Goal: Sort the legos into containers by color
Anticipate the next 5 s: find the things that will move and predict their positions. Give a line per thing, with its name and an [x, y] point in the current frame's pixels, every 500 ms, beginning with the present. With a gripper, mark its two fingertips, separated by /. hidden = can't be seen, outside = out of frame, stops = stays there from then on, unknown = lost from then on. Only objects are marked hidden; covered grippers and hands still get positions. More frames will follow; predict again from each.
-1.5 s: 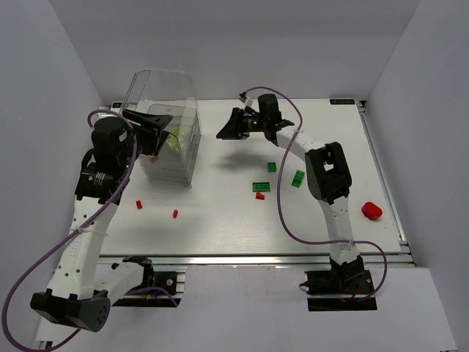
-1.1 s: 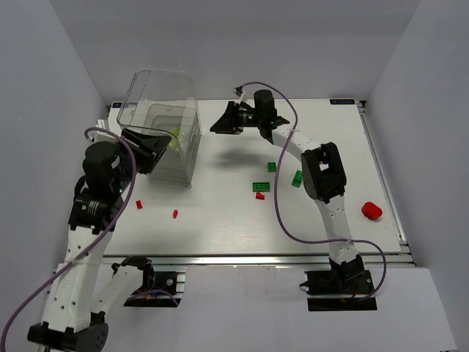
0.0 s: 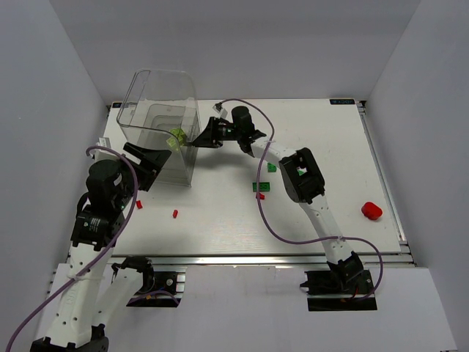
small red lego brick: [139, 205] [139, 205] hidden hidden [139, 205] hidden hidden [139, 205] [142, 204] [154, 202] [178, 187]
clear plastic drawer: [174, 146] [174, 146] [180, 146] [189, 147] stops
robot's left gripper: [160, 165]/[169, 151] [162, 166]/[170, 152] [165, 176]/[172, 163] [163, 187]/[171, 171] [160, 194]/[162, 190] [143, 214]/[156, 202] [138, 214]/[150, 204] [134, 215]/[145, 206] [137, 203]/[140, 201] [153, 201]/[155, 198] [178, 189]/[181, 188]
robot's right gripper: [192, 144]/[194, 145] [193, 144]/[193, 144] [206, 145]/[206, 145] [214, 143]/[217, 146] [235, 139]/[239, 138] [261, 146]/[269, 137] [271, 151]/[279, 144] [274, 150]/[282, 143] [275, 150]/[283, 144] [278, 150]/[281, 147] [279, 148]/[279, 148]

